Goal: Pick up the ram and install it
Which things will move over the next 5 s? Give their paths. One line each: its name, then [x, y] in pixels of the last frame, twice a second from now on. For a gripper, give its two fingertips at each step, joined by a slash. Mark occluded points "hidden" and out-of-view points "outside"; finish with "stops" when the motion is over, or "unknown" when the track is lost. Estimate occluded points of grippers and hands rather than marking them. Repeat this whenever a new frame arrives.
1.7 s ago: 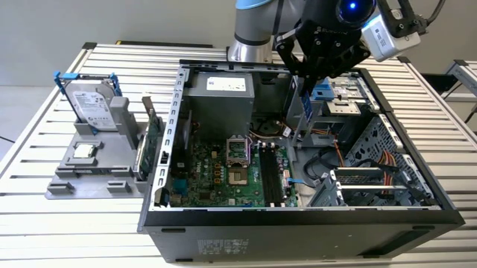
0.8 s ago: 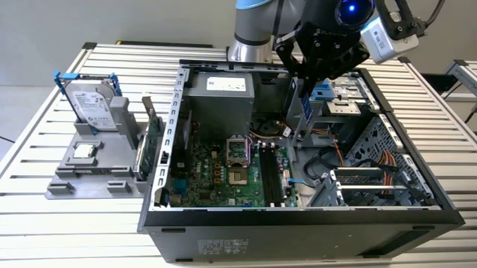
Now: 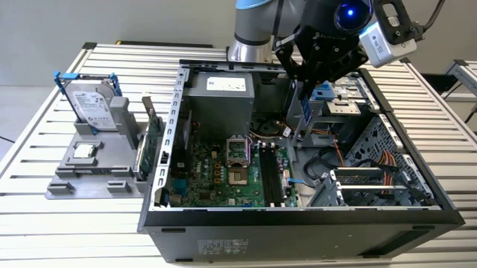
blue RAM stick: [303, 98] [303, 100] [303, 101] [303, 103] [302, 104] [302, 105] [302, 106] [302, 107] [301, 108] stops
gripper: [303, 97]/[303, 97] [303, 99]/[303, 99] [303, 100]/[303, 100] [303, 101]/[303, 101] [303, 102]/[303, 102] [303, 103]/[303, 103] [303, 104]/[303, 104] [302, 105]/[302, 105] stops

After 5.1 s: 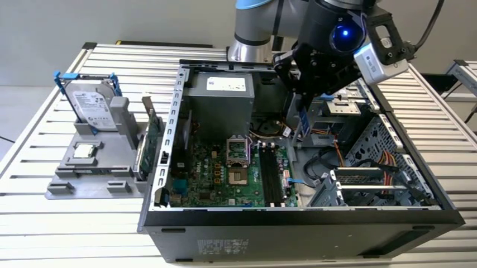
blue RAM stick: [300, 111] [300, 112] [300, 113] [300, 114] [299, 115] [299, 116] [299, 117] stops
gripper: [302, 108]/[302, 108] [301, 109]/[301, 109] [301, 110]/[301, 110] [301, 111]/[301, 111] [301, 112]/[301, 112] [300, 113]/[300, 113] [300, 114]/[300, 114] stops

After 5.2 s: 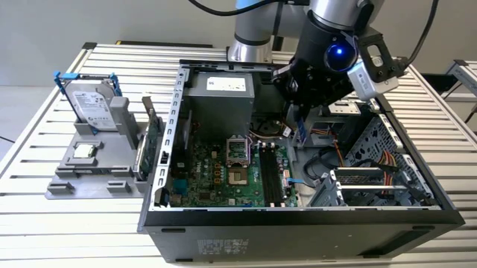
gripper: [299, 118]/[299, 118] [299, 119]/[299, 119] [299, 120]/[299, 120] [299, 121]/[299, 121] [299, 122]/[299, 122] [298, 123]/[298, 123] [298, 124]/[298, 124] [298, 125]/[298, 125] stops

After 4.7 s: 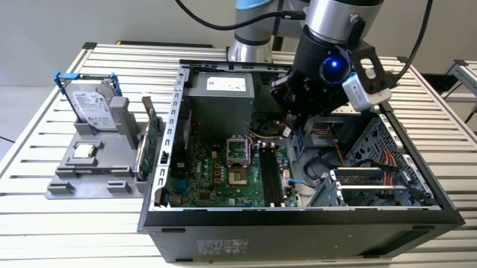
blue RAM stick: [297, 129] [297, 130] [297, 131] [297, 132] [296, 133] [296, 134] [296, 135] stops

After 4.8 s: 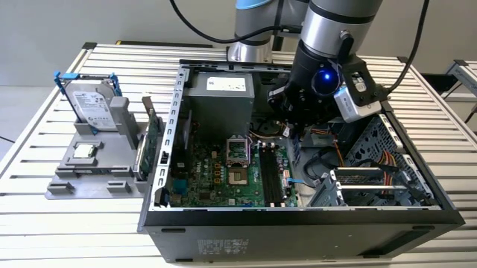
blue RAM stick: [295, 138] [295, 139] [294, 140] [294, 141] [293, 143] [293, 146] [292, 148] [291, 150] [291, 153] [290, 155] [289, 158]
gripper: [295, 136]/[295, 136] [294, 137]/[294, 137] [294, 138]/[294, 138] [293, 139]/[293, 139] [293, 139]/[293, 139] [292, 141]/[292, 141] [291, 143]/[291, 143] [290, 147]/[290, 147] [289, 150]/[289, 150] [289, 153]/[289, 153] [288, 155]/[288, 155]

